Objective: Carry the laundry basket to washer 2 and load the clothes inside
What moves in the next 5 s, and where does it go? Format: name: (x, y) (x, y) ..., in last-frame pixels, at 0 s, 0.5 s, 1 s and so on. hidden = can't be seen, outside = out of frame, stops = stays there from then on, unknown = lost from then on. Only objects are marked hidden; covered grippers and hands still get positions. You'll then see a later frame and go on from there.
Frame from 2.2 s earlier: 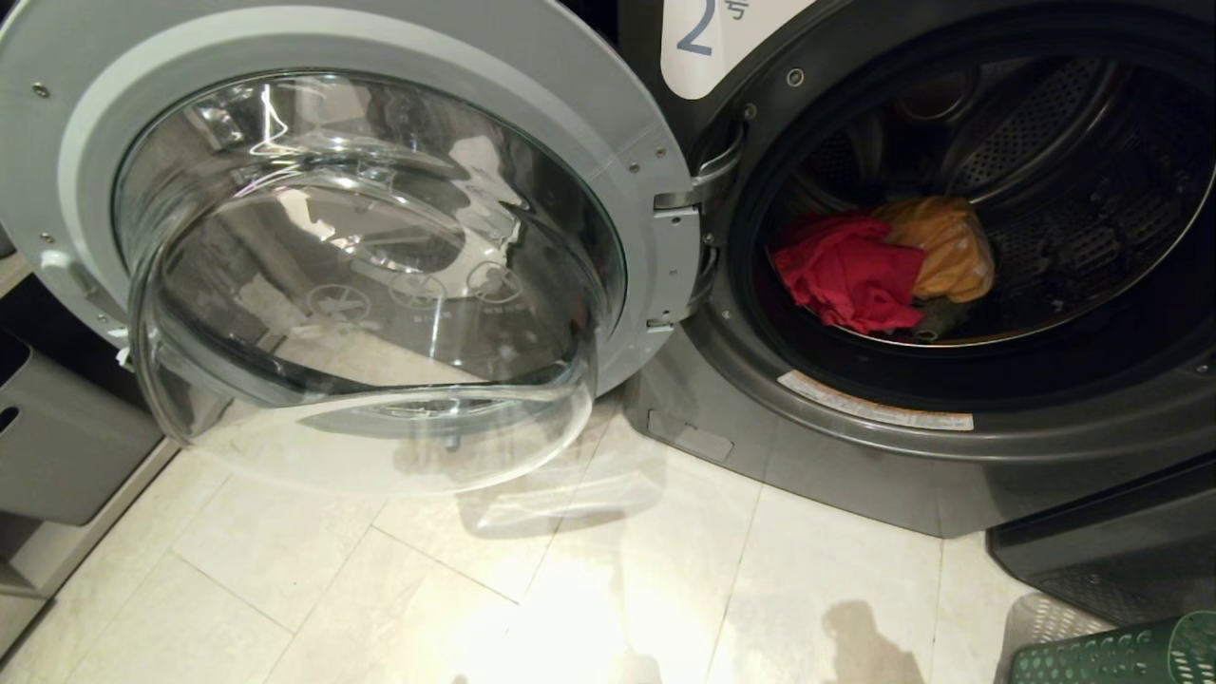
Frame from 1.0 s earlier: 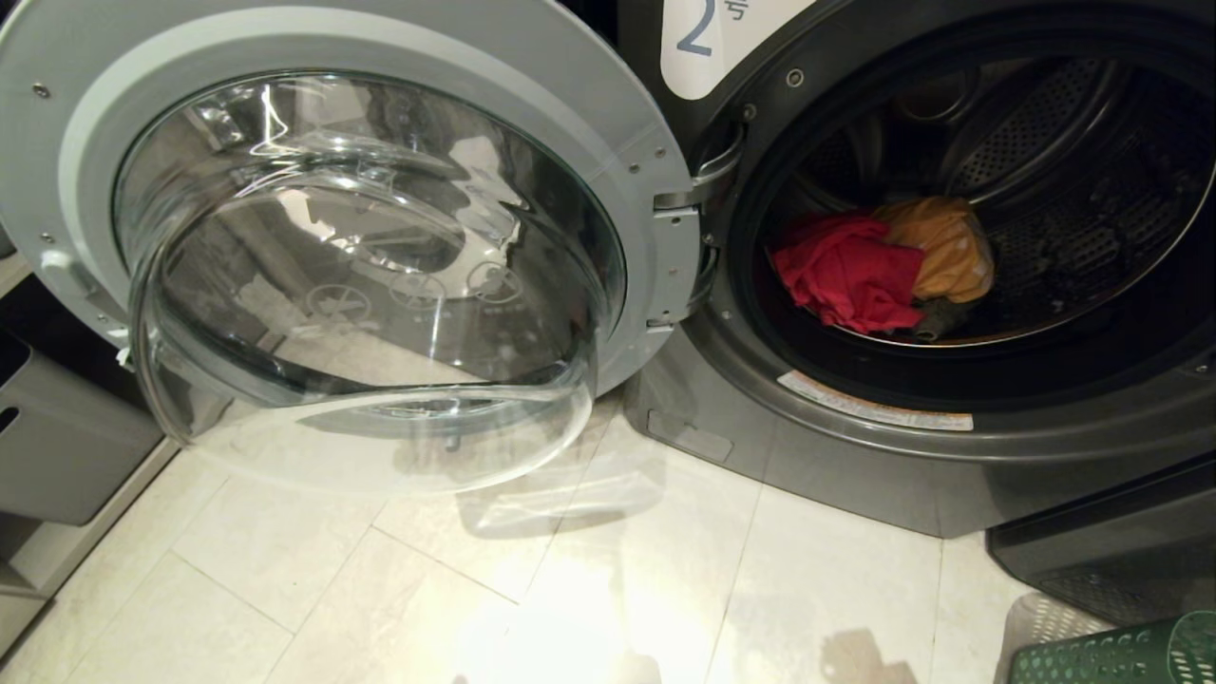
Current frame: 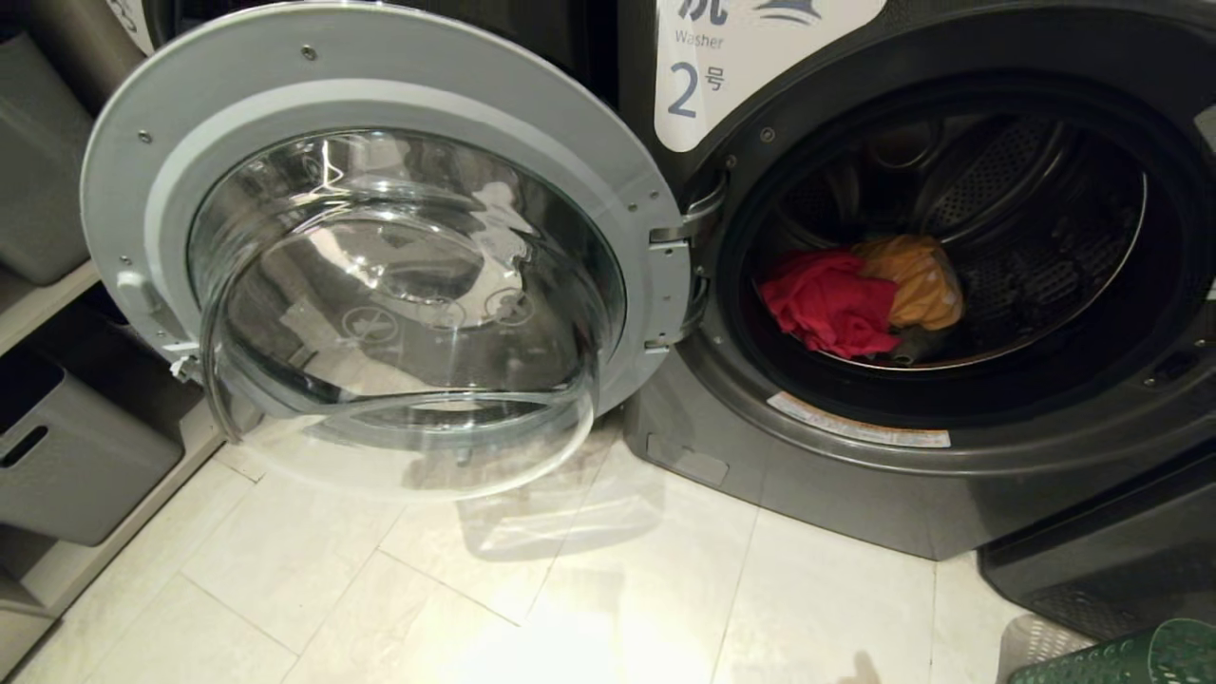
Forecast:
round washer door with glass window: (389, 247) (424, 288) (439, 315) (448, 337) (434, 362) (269, 400) (276, 389) (309, 356) stops
robot's left gripper: outside outside outside outside outside outside outside outside outside outside (29, 170)

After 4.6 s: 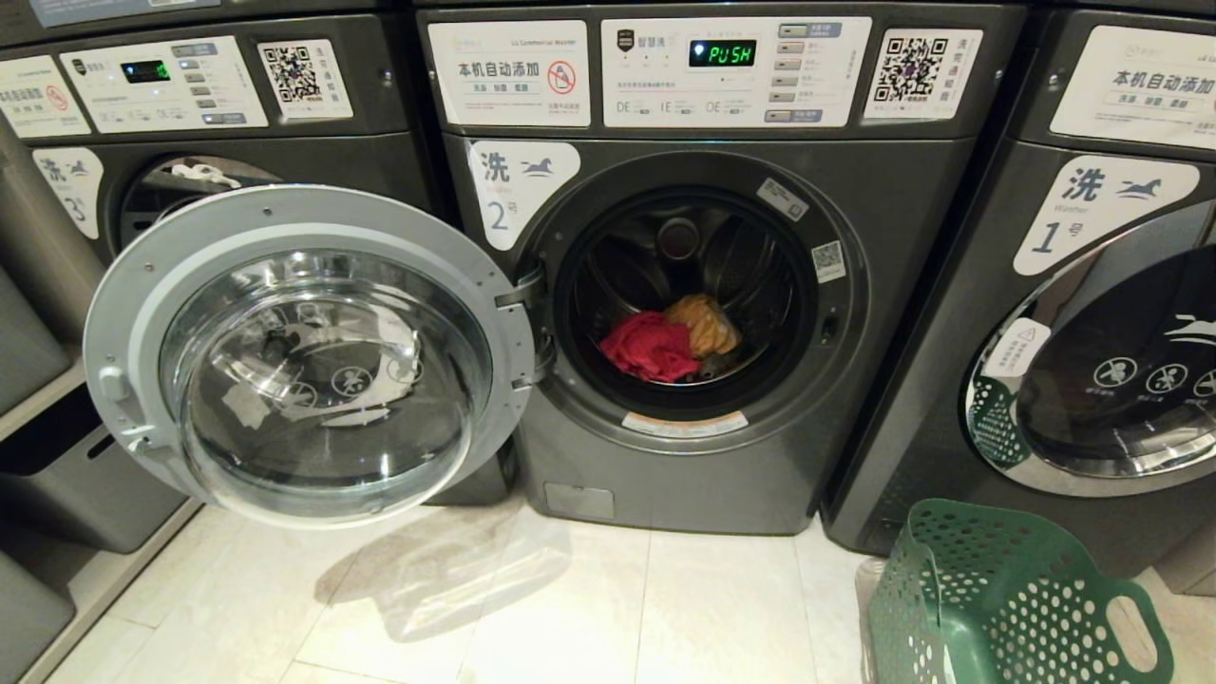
round washer door with glass window: (312, 353) (310, 352) (310, 352) (310, 352) (310, 352) (310, 353) (318, 386) (409, 434) (692, 342) (694, 309) (694, 330)
robot's left gripper: outside (33, 169) (108, 228) (135, 268) (78, 212) (135, 269) (160, 282) (267, 264) (255, 250) (103, 359) outside

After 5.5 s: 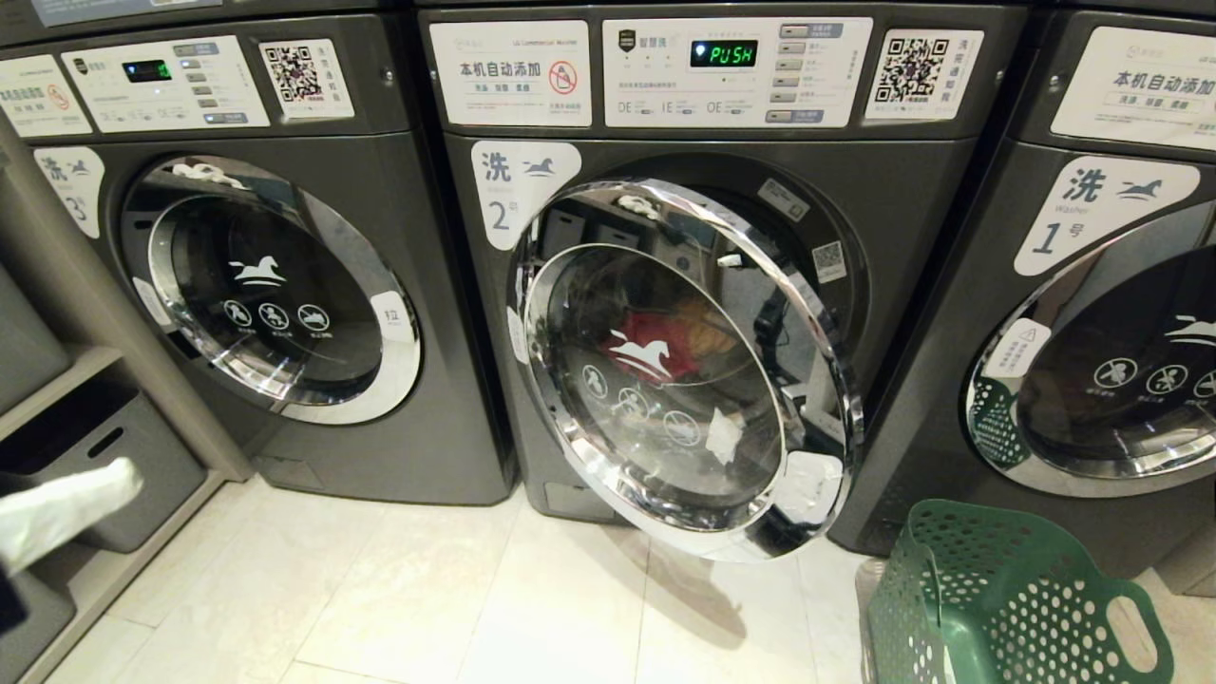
round washer door with glass window: (684, 365) (678, 371) (673, 378) (673, 376) (685, 359) (692, 350) (693, 345) (695, 330) (696, 312) (693, 303) (692, 300)
robot's left gripper: (100, 492) (431, 232) (516, 292) (571, 276) (555, 261) (498, 194) (490, 181) (472, 158) (449, 128) (396, 86) (354, 76)
robot's right gripper: outside (1117, 461) (1112, 469) (1124, 466) (1028, 428) (895, 393) (847, 400) (844, 378) (852, 334) (854, 326) (844, 327)

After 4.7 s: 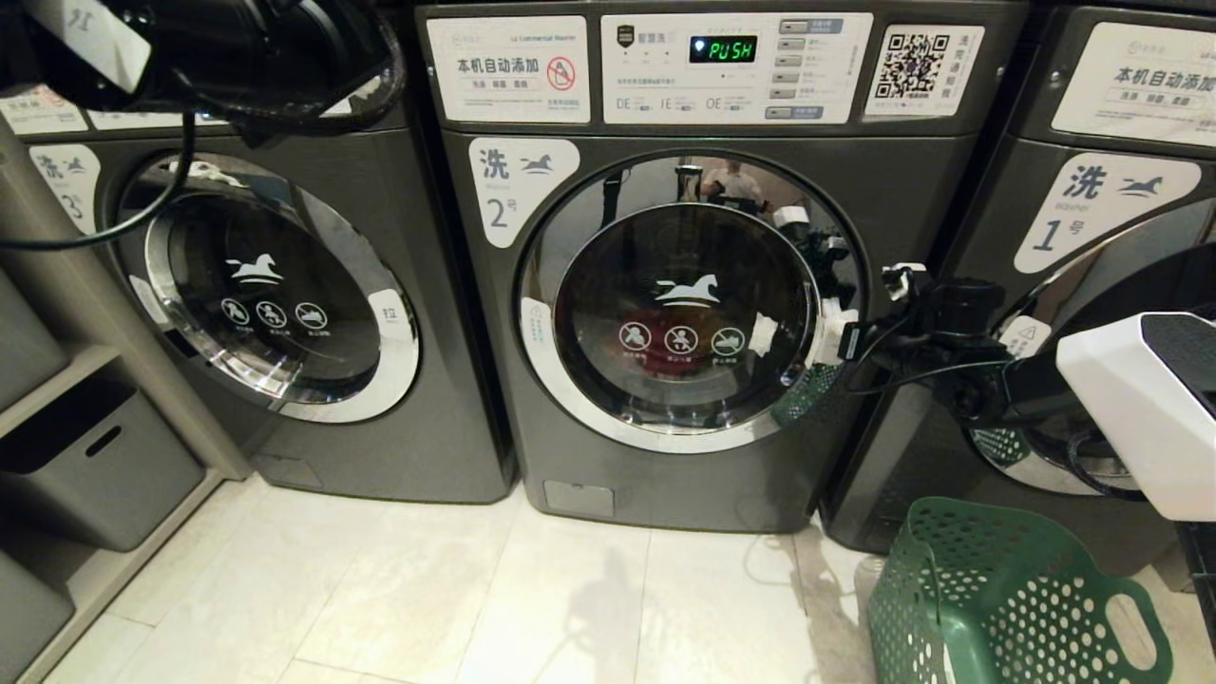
round washer door with glass window: (692, 300) (692, 300) (692, 300) (692, 300) (692, 300) (692, 300) (695, 314) (699, 328) (703, 346) (700, 387) (697, 428)
robot's left gripper: (367, 70) (339, 78) (274, 77) outside outside outside outside stops
robot's right gripper: (848, 327) (842, 331) (894, 349) (1091, 570) outside outside stops

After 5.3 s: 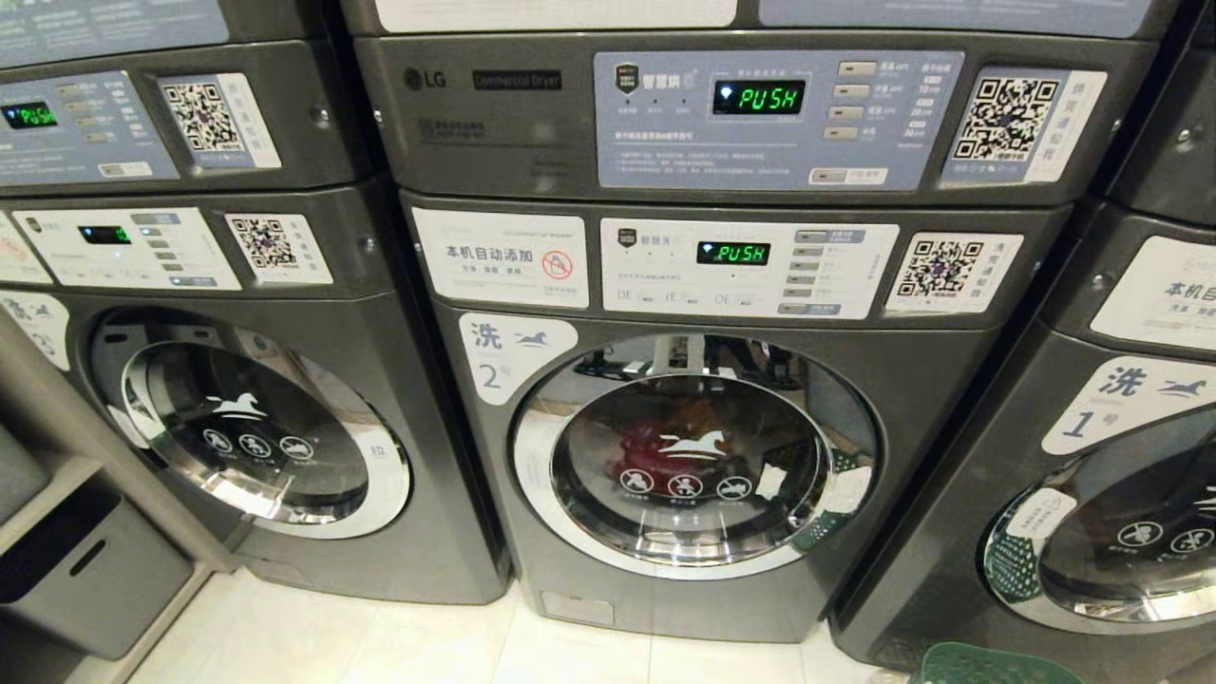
robot's right gripper: outside outside outside (957, 382) (826, 335) (808, 321) (814, 314) (808, 308) (825, 340) (825, 349) (810, 336)

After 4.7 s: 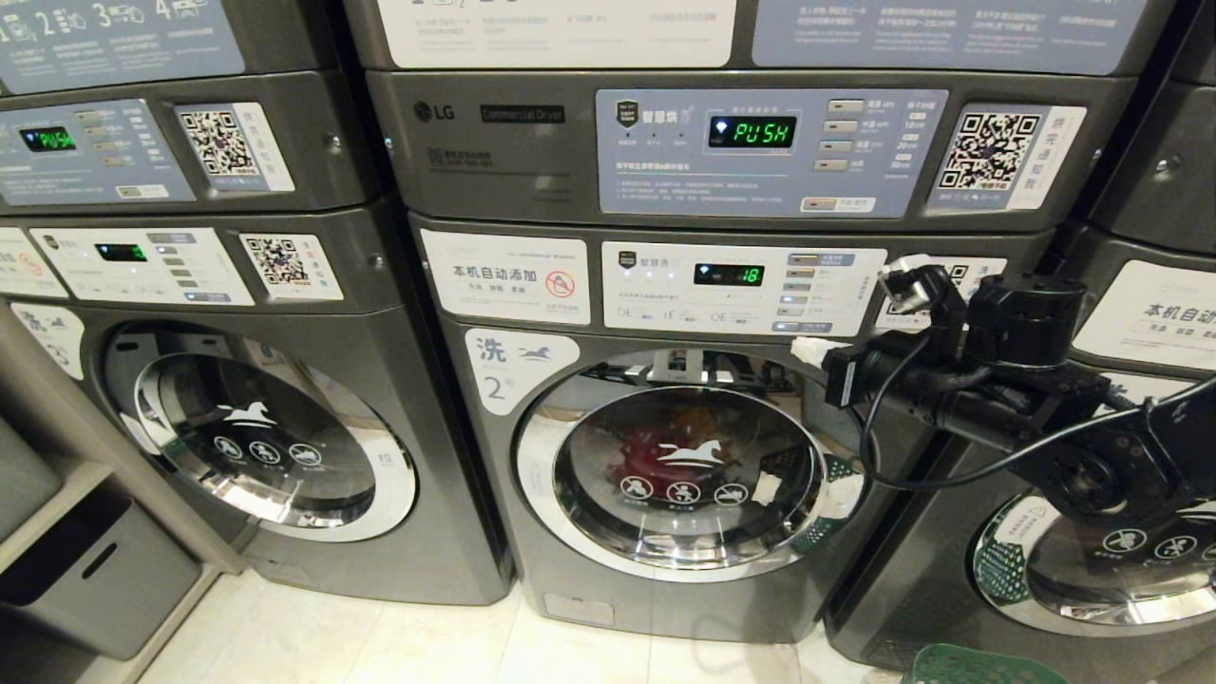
robot's right gripper: (817, 345) (806, 330) (800, 332) (813, 325) (827, 323) (817, 323) (803, 323) (803, 325) (834, 336) (971, 457) outside

